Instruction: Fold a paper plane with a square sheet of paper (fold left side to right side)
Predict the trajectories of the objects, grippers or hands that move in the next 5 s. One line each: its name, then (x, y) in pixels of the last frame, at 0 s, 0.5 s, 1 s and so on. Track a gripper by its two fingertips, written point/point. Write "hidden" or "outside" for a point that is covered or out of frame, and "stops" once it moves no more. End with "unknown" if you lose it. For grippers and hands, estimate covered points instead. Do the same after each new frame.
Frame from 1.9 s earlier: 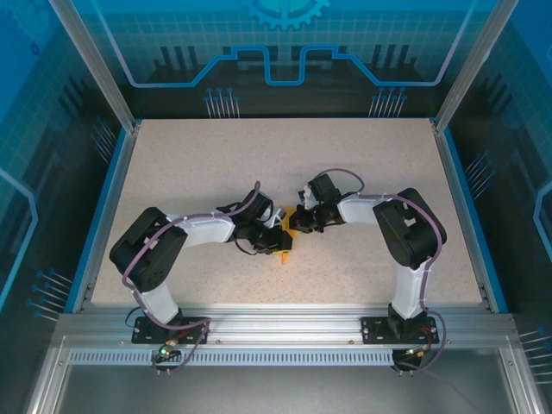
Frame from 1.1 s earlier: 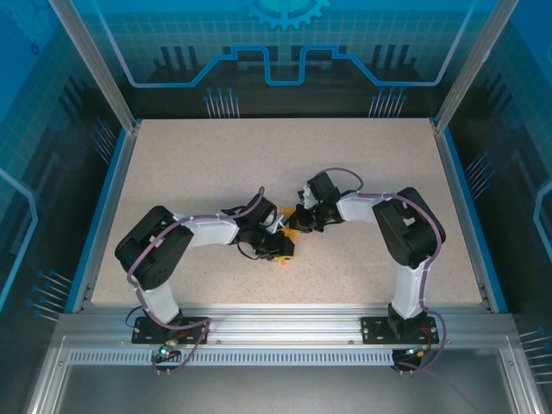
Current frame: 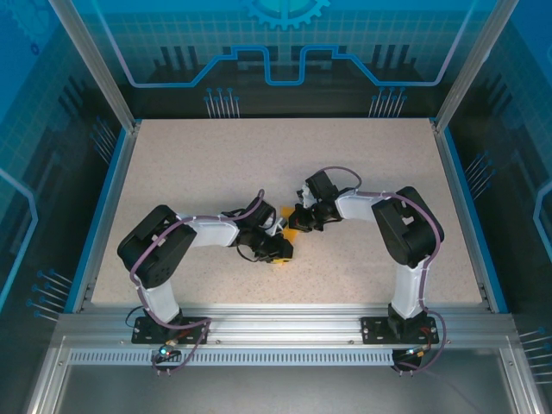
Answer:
robot's left gripper: (287, 260)/(292, 259) (287, 261)/(292, 260) (286, 264)/(291, 263) (282, 266)/(289, 265) (261, 232)/(275, 229) (252, 222)/(268, 218) (247, 221)/(264, 218) (235, 212)/(255, 208) stops
robot's right gripper: (290, 228)/(290, 228) (290, 228)/(290, 228) (290, 228)/(290, 228) (290, 228)/(290, 228) (292, 207)/(302, 208) (287, 228)/(302, 227) (289, 227)/(289, 227) (295, 243)/(295, 243) (302, 243)/(305, 243) (296, 235)/(309, 233) (292, 252)/(304, 249)

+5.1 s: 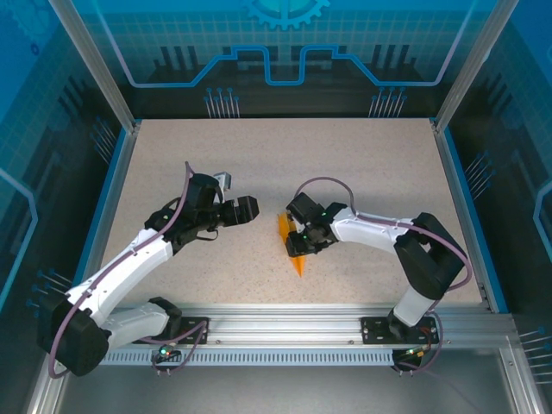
orange paper plane: (292, 240) (292, 222) (301, 183) stops
robot's left gripper: (232, 211)/(255, 207) (229, 212)/(254, 208) (228, 213)/(253, 210) (227, 213)/(253, 210) (227, 214)/(254, 210) (227, 214)/(254, 210) (226, 216)/(253, 211) (212, 209)/(237, 200) (181, 201)/(209, 193) (177, 198)/(207, 196) (182, 199)/(210, 200)
robot's right gripper: (293, 251)/(302, 249) (295, 234)/(295, 234) (305, 185)/(305, 185) (307, 190)/(308, 190) (304, 192)/(310, 191) (303, 195)/(310, 194) (302, 195)/(311, 195) (307, 189)/(322, 187) (340, 199)/(370, 198) (359, 203)/(389, 203) (350, 197)/(378, 190)

